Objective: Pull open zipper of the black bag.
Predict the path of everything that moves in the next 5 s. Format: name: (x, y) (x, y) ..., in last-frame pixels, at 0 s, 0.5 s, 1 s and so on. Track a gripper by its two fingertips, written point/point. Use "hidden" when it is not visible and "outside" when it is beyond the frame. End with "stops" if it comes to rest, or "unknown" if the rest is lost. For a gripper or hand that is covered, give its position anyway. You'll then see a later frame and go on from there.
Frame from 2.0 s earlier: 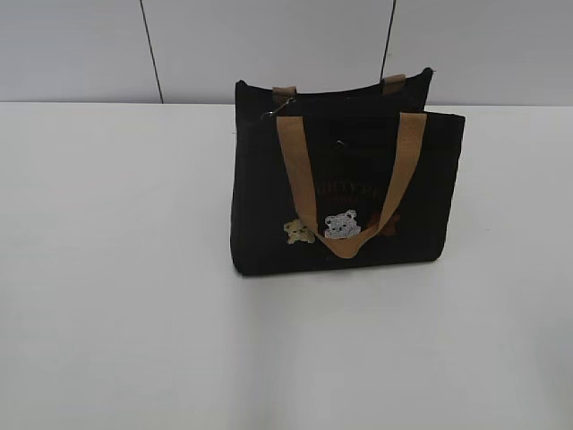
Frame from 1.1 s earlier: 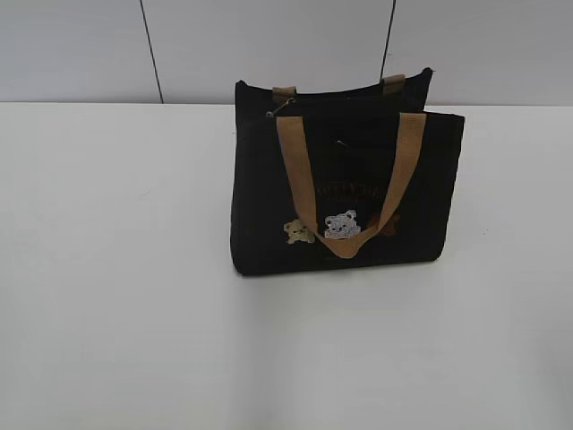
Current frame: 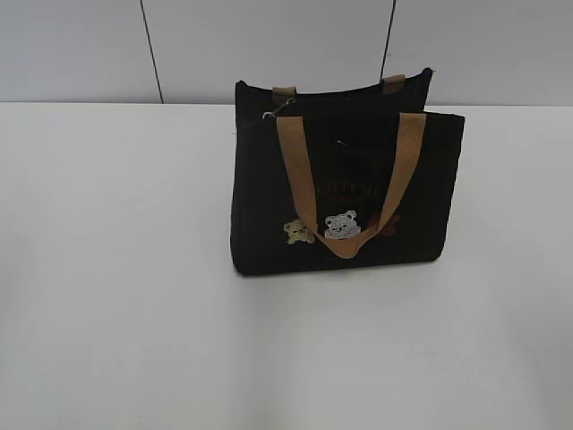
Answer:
robot's left gripper: outside outside outside/(82, 3) (199, 40)/(202, 59) (232, 72)/(232, 91) (244, 86)/(244, 100) (247, 88)/(247, 91) stops
robot's right gripper: outside outside outside outside outside outside (256, 55)/(253, 26) (256, 89)/(253, 72) (271, 114)/(267, 96) (281, 116)/(277, 96) (279, 118)/(278, 108)

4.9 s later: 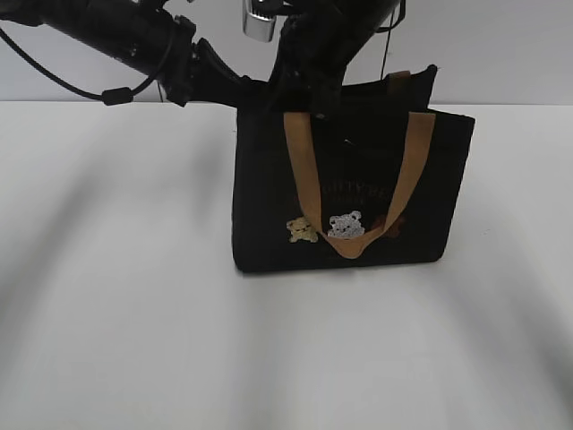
black tote bag with tan handles: (347, 174) (348, 174) (349, 174) (337, 162) (322, 146) (321, 145) (323, 146) (326, 150) (328, 155) (328, 162) (327, 167)
robot's left gripper: (247, 89)/(247, 92) (247, 88)/(248, 91) (246, 89)/(247, 91) (243, 79)/(243, 80) (230, 51)/(230, 52) (229, 51)/(230, 52) (230, 51)/(230, 53) (232, 54)/(232, 56) (230, 73)/(231, 74) (234, 79)/(234, 81) (226, 89)/(227, 91)
robot's right gripper: (279, 121)/(277, 105) (285, 98)/(285, 98) (300, 71)/(300, 71) (266, 88)/(274, 73) (250, 82)/(251, 64) (272, 90)/(270, 66) (268, 98)/(264, 81) (266, 76)/(267, 72) (279, 62)/(280, 59) (332, 57)/(333, 55) (403, 48)/(403, 48)

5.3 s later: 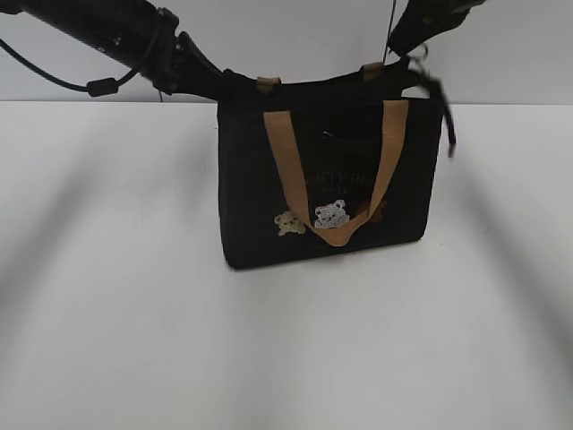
robot's left gripper: (228, 87)/(229, 89) (188, 37)/(211, 49) (13, 14)/(55, 25) outside outside outside stops
robot's right gripper: (397, 46)/(398, 44) (420, 35)/(440, 14) outside outside outside outside stops

